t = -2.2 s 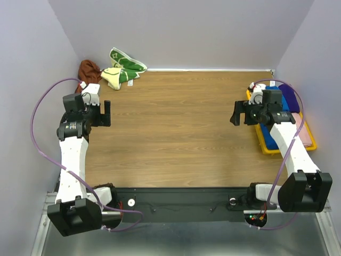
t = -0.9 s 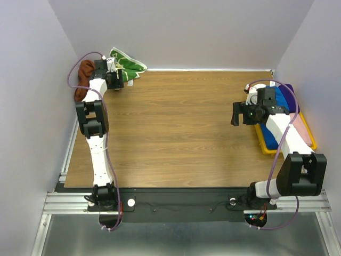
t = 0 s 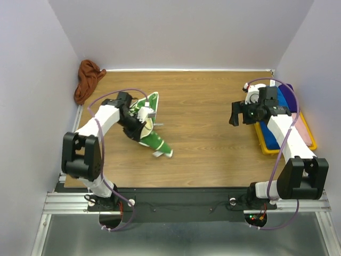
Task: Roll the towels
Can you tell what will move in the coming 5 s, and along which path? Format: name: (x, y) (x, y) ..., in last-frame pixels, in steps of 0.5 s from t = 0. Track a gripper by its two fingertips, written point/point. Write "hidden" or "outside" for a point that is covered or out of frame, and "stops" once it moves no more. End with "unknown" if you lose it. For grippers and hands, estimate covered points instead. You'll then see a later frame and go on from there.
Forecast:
green and yellow patterned towel: (150, 125) (136, 129) (134, 129) (143, 128) (174, 127) (178, 129) (179, 130) (164, 128) (168, 127) (171, 127) (171, 127)
robot's left gripper: (140, 141)/(140, 141) (110, 140)/(110, 140) (107, 137)/(109, 138) (102, 135)/(110, 138) (112, 136)/(119, 140) (137, 128)/(142, 132) (149, 129)/(150, 130) (129, 111)/(129, 111) (133, 112)/(138, 116) (111, 88)/(125, 96) (110, 79)/(123, 88)
robot's right gripper: (230, 121)/(245, 119) (201, 111)/(212, 107) (168, 110)/(177, 105) (171, 116)/(171, 116) (205, 134)/(206, 133) (206, 129)/(213, 125) (206, 135)/(210, 133) (208, 140)/(211, 138) (209, 139)/(215, 136) (210, 103)/(223, 98) (209, 101)/(218, 96)

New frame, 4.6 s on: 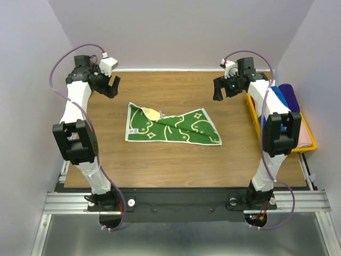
green and yellow patterned towel: (171, 127) (171, 127) (171, 127) (171, 127) (172, 127) (173, 126) (173, 126) (173, 126) (173, 121) (173, 117) (173, 125)
robot's left gripper: (105, 84)/(119, 93) (110, 77)/(122, 86) (108, 79)/(121, 88) (117, 92)/(125, 100) (126, 97)/(131, 106) (131, 103)/(133, 105) (130, 103)/(132, 107) (130, 102)/(133, 107) (132, 105)/(132, 105) (128, 101)/(128, 101) (127, 116)/(127, 116)
robot's right gripper: (213, 98)/(226, 93) (207, 106)/(214, 101) (200, 112)/(205, 109) (202, 110)/(202, 110) (204, 105)/(204, 105) (205, 104)/(205, 104) (207, 104)/(207, 104) (207, 104)/(207, 104) (212, 102)/(212, 102) (218, 98)/(218, 98) (218, 113)/(218, 113)

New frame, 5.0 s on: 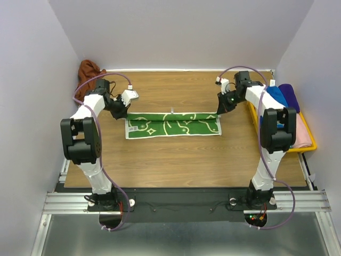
robot's left gripper: (127, 116)/(127, 116) (129, 124)/(129, 124) (130, 126)/(132, 129) (129, 127)/(130, 132) (128, 129)/(131, 134) (125, 130)/(130, 136) (126, 130)/(131, 132) (124, 131)/(130, 134) (129, 135)/(129, 135) (129, 136)/(129, 136) (129, 139)/(129, 139)
robot's right gripper: (218, 113)/(218, 113) (220, 119)/(220, 119) (219, 126)/(222, 124) (223, 127)/(226, 124) (222, 128)/(225, 126) (220, 131)/(224, 129) (221, 131)/(221, 131) (221, 131)/(221, 131) (221, 131)/(221, 131) (221, 129)/(221, 129) (223, 129)/(223, 129)

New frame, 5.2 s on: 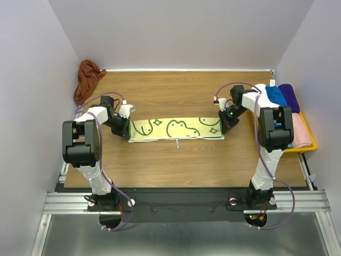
robot's left gripper: (129, 138)/(129, 138) (125, 122)/(127, 122) (143, 119)/(143, 119) (144, 119)/(144, 119) (154, 95)/(155, 96) (148, 86)/(157, 91) (142, 86)/(153, 97) (170, 146)/(170, 157) (183, 170)/(183, 177) (187, 166)/(187, 174) (181, 163)/(182, 172)
robot's right gripper: (223, 133)/(223, 133) (219, 152)/(222, 148) (216, 124)/(217, 123) (214, 146)/(214, 145) (193, 157)/(194, 157) (186, 159)/(187, 158) (188, 167)/(190, 167) (184, 151)/(188, 150) (201, 127)/(207, 128) (202, 128)/(207, 130) (202, 131)/(207, 132)

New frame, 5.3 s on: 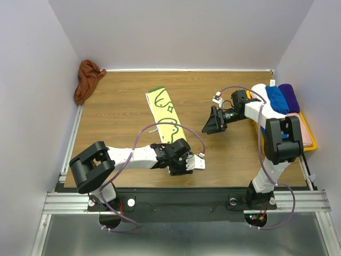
robot's left gripper: (182, 165)/(182, 173) (184, 168)/(184, 170) (180, 176)/(180, 176) (178, 150)/(178, 150) (175, 142)/(175, 142) (171, 138)/(172, 144) (167, 123)/(170, 134) (169, 149)/(170, 161) (172, 148)/(173, 160) (172, 150)/(173, 156) (172, 155)/(173, 157)
robot's right gripper: (202, 132)/(207, 133) (202, 132)/(207, 133) (202, 132)/(207, 133) (202, 132)/(207, 134) (202, 133)/(207, 134) (202, 133)/(207, 134) (199, 135)/(202, 135) (179, 140)/(181, 140) (177, 146)/(178, 146) (176, 147)/(176, 147) (190, 114)/(195, 116)

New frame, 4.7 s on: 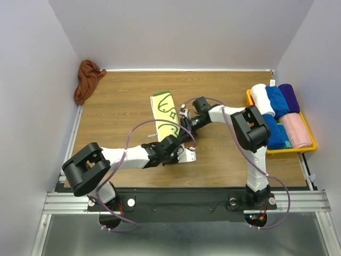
robot's left gripper: (172, 154)/(173, 158) (173, 154)/(173, 157) (175, 154)/(175, 155) (174, 155)/(174, 156) (172, 155)/(173, 156) (153, 131)/(155, 136) (144, 124)/(149, 138) (166, 152)/(163, 167) (169, 151)/(166, 162) (171, 161)/(170, 163) (171, 156)/(171, 158)
robot's right gripper: (176, 142)/(178, 143) (199, 112)/(205, 111) (197, 156)/(200, 143) (180, 162)/(180, 149) (175, 155)/(175, 155) (175, 162)/(175, 162) (173, 160)/(173, 160) (172, 161)/(172, 161) (172, 161)/(172, 161) (173, 149)/(176, 150) (190, 122)/(196, 117)

